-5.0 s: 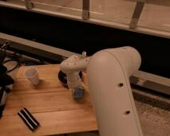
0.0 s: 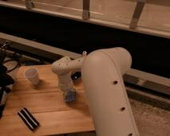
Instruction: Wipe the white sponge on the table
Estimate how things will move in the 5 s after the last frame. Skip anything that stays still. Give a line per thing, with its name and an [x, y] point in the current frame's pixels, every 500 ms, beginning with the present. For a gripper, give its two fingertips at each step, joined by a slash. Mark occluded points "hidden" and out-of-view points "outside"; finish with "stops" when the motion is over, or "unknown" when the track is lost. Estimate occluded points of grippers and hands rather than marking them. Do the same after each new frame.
blue-gray sponge: [70, 97] [72, 96] [73, 95] [74, 94] [75, 93] [77, 92] [78, 91] [79, 90] [81, 90] [82, 89] [83, 88]
robot's right gripper: [68, 98]/[69, 97] [68, 98]/[69, 97] [67, 98]/[68, 97] [73, 94]/[74, 93] [71, 95]/[72, 95] [70, 98]/[71, 97] [67, 98]/[68, 97] [67, 98]/[68, 97] [73, 94]/[74, 94] [80, 89]/[81, 89] [77, 89]/[85, 86]

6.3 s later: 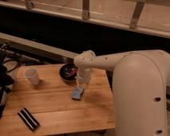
blue-gray sponge: [78, 94] [78, 93] [78, 93] [78, 93] [79, 93] [79, 93] [79, 93] [80, 92] [79, 93] [77, 95] [75, 96]
robot's right gripper: [77, 90]/[87, 87] [81, 89]/[83, 88] [78, 91]/[85, 89] [73, 94]/[88, 89] [71, 96]/[82, 92] [71, 96]/[86, 92] [71, 97]/[86, 93] [75, 96]/[82, 94] [77, 95]/[79, 95] [74, 98]/[76, 97] [72, 100]/[74, 99]

